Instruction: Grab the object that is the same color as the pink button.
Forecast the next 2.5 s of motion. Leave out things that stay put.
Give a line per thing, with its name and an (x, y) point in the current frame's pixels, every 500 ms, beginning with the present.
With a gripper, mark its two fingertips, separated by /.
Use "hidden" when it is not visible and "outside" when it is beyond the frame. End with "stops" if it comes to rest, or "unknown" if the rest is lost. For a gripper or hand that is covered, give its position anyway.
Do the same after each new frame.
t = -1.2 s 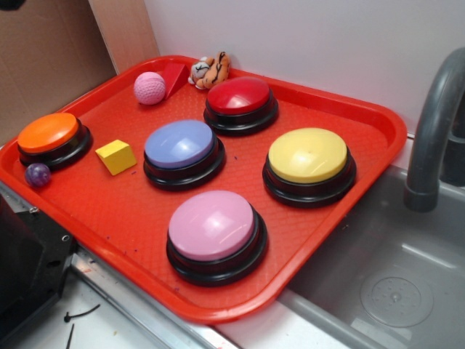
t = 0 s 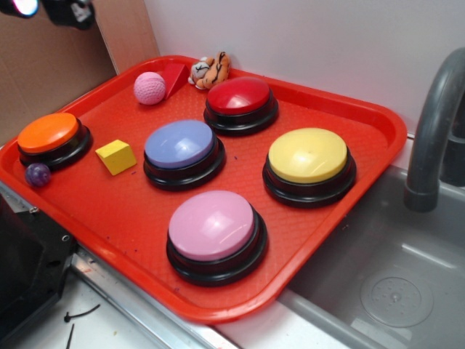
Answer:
pink dimpled ball: (150, 88) (150, 88) (150, 88) (137, 66) (116, 29) (100, 0)
robot's right gripper: (40, 20)/(87, 30) (91, 54)/(139, 57) (124, 90)/(168, 91) (135, 98)/(166, 100) (120, 68)/(142, 73) (86, 3)/(109, 5)

